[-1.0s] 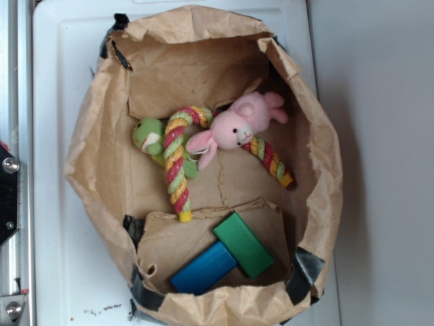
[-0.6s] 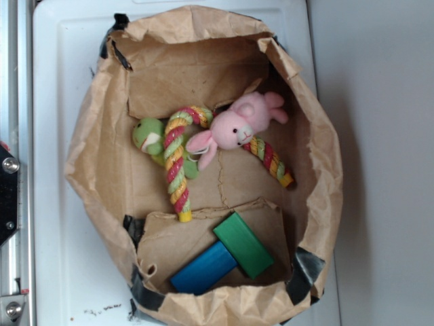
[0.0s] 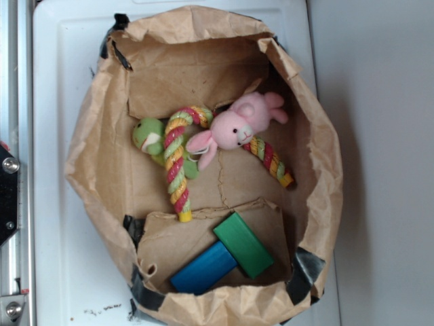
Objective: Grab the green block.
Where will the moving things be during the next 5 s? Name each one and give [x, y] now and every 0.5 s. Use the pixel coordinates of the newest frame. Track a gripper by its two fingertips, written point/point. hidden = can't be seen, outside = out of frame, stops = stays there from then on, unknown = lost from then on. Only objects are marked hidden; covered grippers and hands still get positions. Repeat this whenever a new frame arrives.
gripper: outside [71, 160]/[71, 204] [149, 153]/[149, 197] [192, 147]/[192, 191] [186, 153]/[186, 194] [186, 153]/[186, 194] [198, 151]/[198, 196] [223, 145]/[223, 203] [225, 154]/[221, 224] [220, 176]/[213, 246] [221, 192]/[213, 260]

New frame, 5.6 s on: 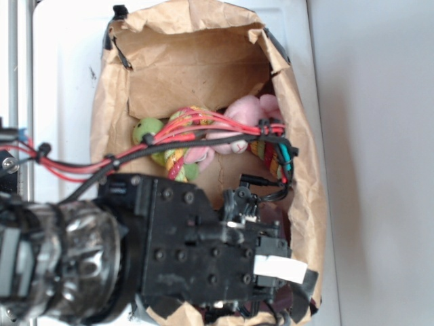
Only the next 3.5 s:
green block: hidden hidden hidden hidden hidden hidden [233, 175] [218, 157]
gripper: [224, 212]/[213, 277] [232, 214]/[206, 273] [244, 216]/[215, 271] [257, 218]/[227, 270] [255, 233]/[232, 259] [252, 205]/[230, 234] [248, 156]/[229, 191] [236, 137]/[214, 176]

